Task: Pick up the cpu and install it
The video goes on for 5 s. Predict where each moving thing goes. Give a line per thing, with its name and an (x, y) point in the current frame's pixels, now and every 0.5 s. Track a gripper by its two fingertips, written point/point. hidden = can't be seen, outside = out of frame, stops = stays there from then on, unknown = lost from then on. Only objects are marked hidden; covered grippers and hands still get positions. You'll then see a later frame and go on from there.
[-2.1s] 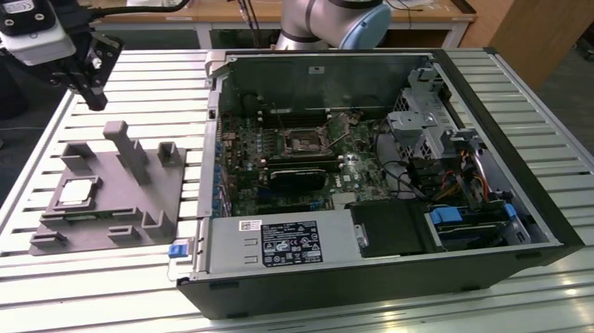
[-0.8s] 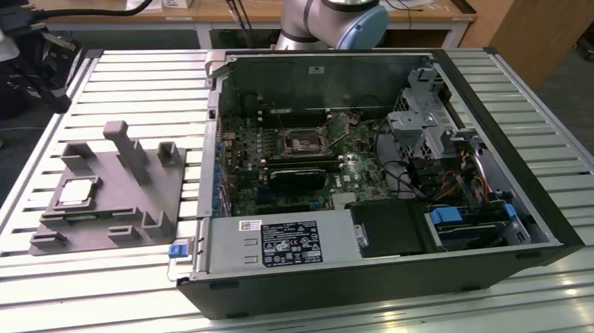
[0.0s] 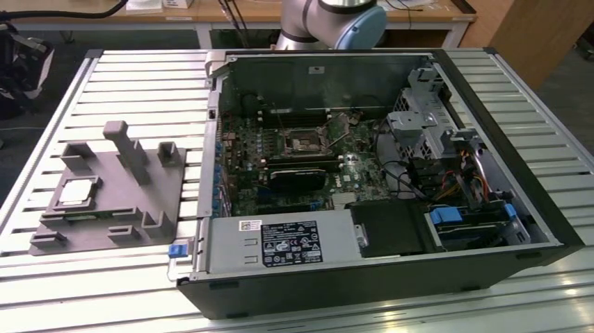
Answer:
gripper: (43, 120)/(43, 120) (32, 122)/(32, 122) (25, 123)/(25, 123) (25, 124)/(24, 124) (26, 126)/(25, 126) (28, 128)/(27, 128) (30, 131)/(30, 131) (33, 134)/(33, 134) (39, 136)/(29, 136) (48, 137)/(23, 137) (58, 140)/(18, 140)

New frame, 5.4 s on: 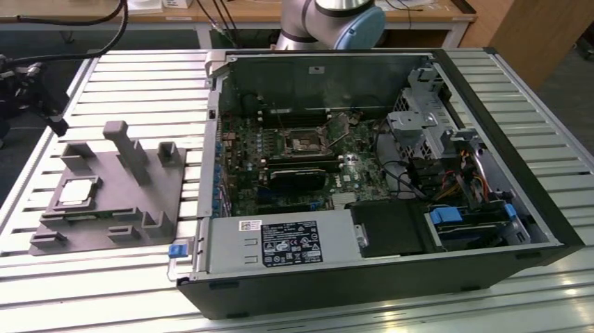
gripper: (64, 142)/(14, 143) (70, 145)/(14, 147) (73, 148)/(18, 151) (75, 151)/(21, 154) (77, 153)/(23, 156) (78, 154)/(24, 157) (79, 156)/(26, 158) (80, 157)/(27, 159) (82, 159)/(29, 161) (84, 164)/(32, 166) (86, 168)/(35, 171)

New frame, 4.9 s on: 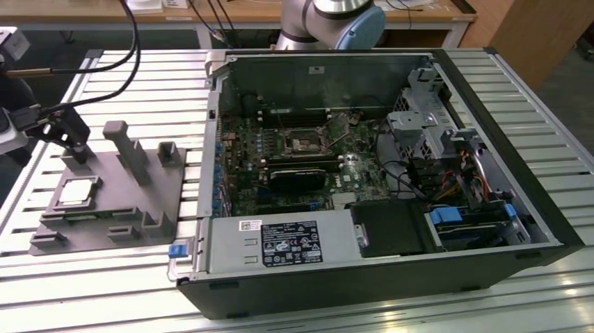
gripper: (86, 168)/(34, 170) (88, 171)/(37, 174) (89, 174)/(39, 178) (90, 178)/(40, 181) (90, 182)/(41, 185) (93, 185)/(45, 188) (97, 189)/(49, 192) (99, 192)/(52, 195) (100, 194)/(54, 197) (98, 195)/(57, 198) (97, 196)/(60, 199)

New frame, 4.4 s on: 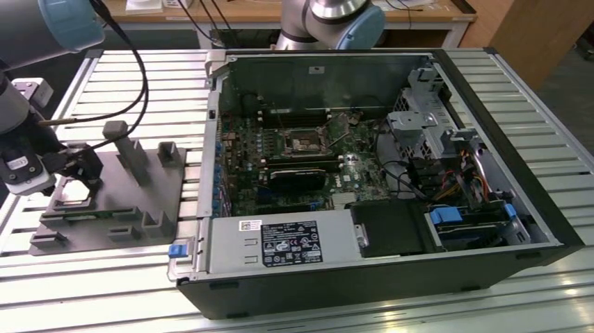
silver square CPU: (76, 191) (76, 191) (76, 191) (76, 191) (76, 191) (76, 191) (75, 191) (74, 189) (71, 186) (68, 184) (65, 181)
gripper: (98, 195)/(57, 198) (97, 196)/(60, 199) (96, 197)/(62, 199) (95, 197)/(63, 200) (94, 198)/(66, 200) (93, 198)/(67, 200) (93, 198)/(67, 200) (91, 196)/(64, 198) (88, 192)/(61, 194) (86, 190)/(58, 192) (84, 188)/(57, 190)

